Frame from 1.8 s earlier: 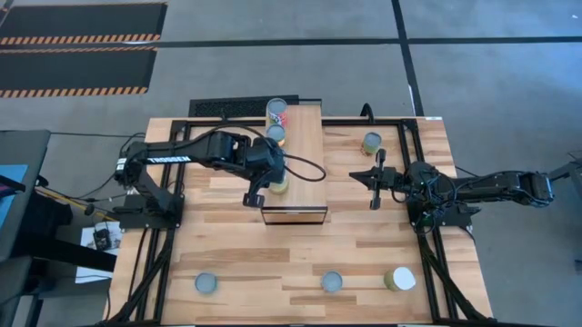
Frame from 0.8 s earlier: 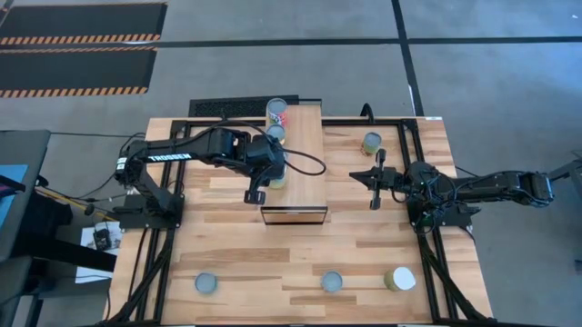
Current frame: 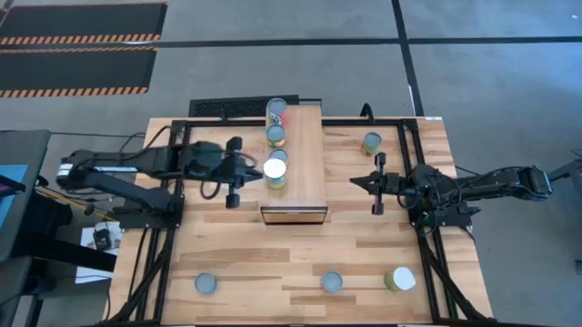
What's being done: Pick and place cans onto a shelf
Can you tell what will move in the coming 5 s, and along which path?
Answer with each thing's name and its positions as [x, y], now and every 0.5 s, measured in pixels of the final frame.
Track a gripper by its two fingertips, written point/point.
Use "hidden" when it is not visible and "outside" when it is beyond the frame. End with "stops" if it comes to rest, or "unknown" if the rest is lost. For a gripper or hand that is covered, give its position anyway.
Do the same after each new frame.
green-label can: [371, 144] [371, 144] [371, 144] [371, 144] [371, 144] [369, 141] [332, 120] [308, 116] stops
robot's left gripper: [263, 176]/[263, 177] [254, 178]/[254, 179] [249, 174]/[249, 175] stops
robot's right gripper: [351, 180]/[351, 180] [350, 170]/[350, 169] [364, 151]/[367, 147] [362, 146]/[370, 138] [366, 147]/[369, 143] [362, 143]/[362, 142] [327, 120]/[327, 119] [305, 120]/[305, 119] [305, 121]/[305, 117] [304, 118]/[305, 112] [312, 132]/[312, 131]

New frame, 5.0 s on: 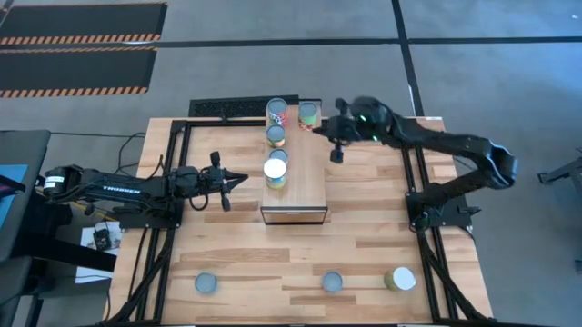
red and white can: [332, 282] [332, 282] [332, 282] [332, 282] [332, 282] [332, 282] [332, 282] [332, 282] [332, 282] [334, 276] [342, 247]
robot's right gripper: [312, 132]/[312, 131] [334, 164]/[334, 163] [342, 189]/[342, 189] [342, 200]/[342, 200] [345, 213]/[345, 213] [340, 234]/[340, 234] [337, 257]/[337, 257] [337, 284]/[335, 278] [340, 294]/[336, 282] [339, 290]/[337, 283] [347, 262]/[346, 262]

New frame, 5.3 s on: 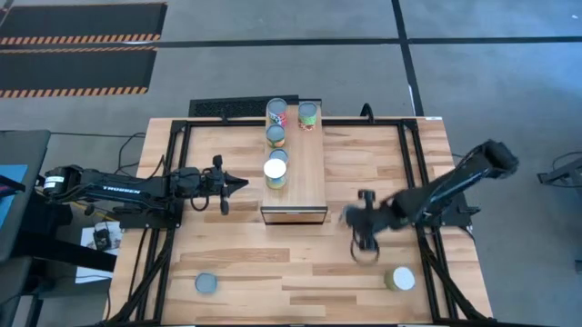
red and white can: [350, 216] [355, 183] [359, 168] [361, 167] [359, 168] [359, 162] [340, 148] [318, 137] [311, 136] [309, 138] [308, 140]
robot's right gripper: [351, 226]/[351, 225] [353, 185]/[353, 185] [350, 179]/[352, 172] [354, 174]/[355, 168] [352, 180]/[353, 171] [354, 176]/[355, 175] [344, 146]/[344, 145] [319, 144]/[319, 143] [314, 141]/[314, 140] stops

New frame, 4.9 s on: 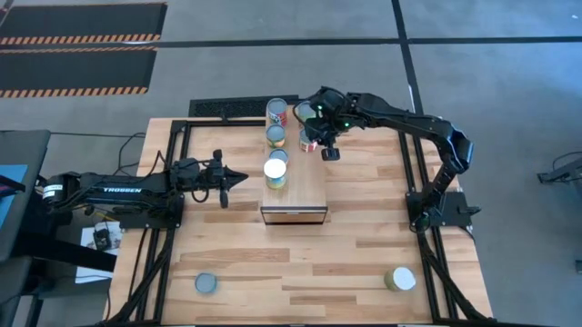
short teal can: [206, 282] [206, 282] [206, 282] [206, 282] [206, 282] [206, 282] [208, 281] [209, 280] [220, 279] [241, 271] [268, 259]
robot's left gripper: [248, 176]/[248, 176] [248, 177]/[248, 177] [248, 178]/[248, 178] [244, 186]/[244, 186] [236, 209]/[236, 209] [224, 247]/[224, 247] [214, 276]/[216, 278] [215, 281]/[221, 286] [222, 284]/[222, 285] [257, 259]/[257, 259] [278, 253]/[278, 253]
robot's right gripper: [311, 143]/[311, 138] [318, 141]/[318, 140] [333, 157]/[333, 157] [346, 162]/[346, 162] [352, 161]/[352, 161] [352, 160]/[352, 160] [352, 161]/[352, 160] [353, 163]/[353, 162] [353, 159]/[353, 159] [353, 159]/[353, 159] [351, 164]/[351, 164]

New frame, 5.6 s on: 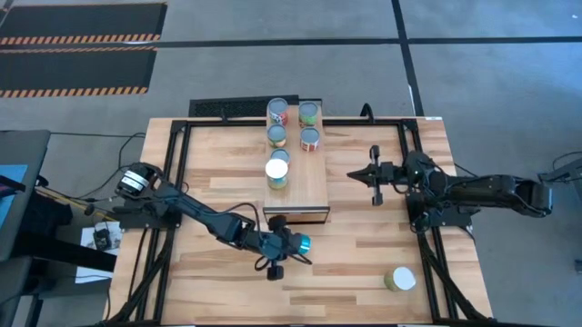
short teal can: [299, 244] [294, 248] [292, 248] [289, 263] [289, 274] [293, 279] [297, 284] [297, 285] [297, 285] [302, 280] [307, 234]
robot's left gripper: [297, 252]/[297, 252] [293, 256]/[293, 256] [290, 254]/[290, 254] [289, 259]/[289, 264] [279, 274]/[279, 274] [266, 266]/[266, 266] [266, 259]/[266, 259] [266, 259]/[266, 259] [266, 257]/[266, 257] stops
robot's right gripper: [348, 175]/[348, 174] [347, 178]/[347, 177] [347, 178]/[347, 178] [347, 178]/[347, 178] [346, 178]/[346, 178] [345, 204]/[345, 204] [344, 266]/[344, 266] [313, 292]/[310, 282] [306, 297]/[301, 288] [308, 291]/[308, 291] [336, 275]/[335, 275]

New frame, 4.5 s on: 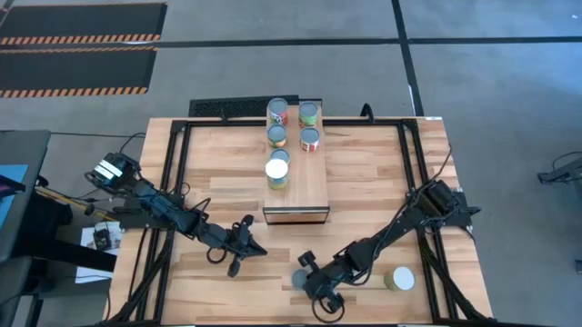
short teal can: [302, 280] [307, 234] [312, 188] [314, 161] stops
robot's left gripper: [267, 254]/[267, 254] [267, 253]/[267, 253] [268, 252]/[268, 252] [268, 252]/[268, 252] [268, 252]/[268, 252] [268, 252]/[268, 252] [268, 254]/[268, 254] [259, 241]/[259, 241] [253, 222]/[253, 222] stops
robot's right gripper: [308, 291]/[308, 291] [336, 275]/[335, 275] [319, 177]/[319, 176] [310, 170]/[310, 169] [310, 170]/[310, 168] [307, 171]/[307, 165] [322, 194]/[322, 194] [355, 228]/[355, 228] [369, 256]/[369, 256] [395, 288]/[395, 286] [405, 292]/[406, 281]

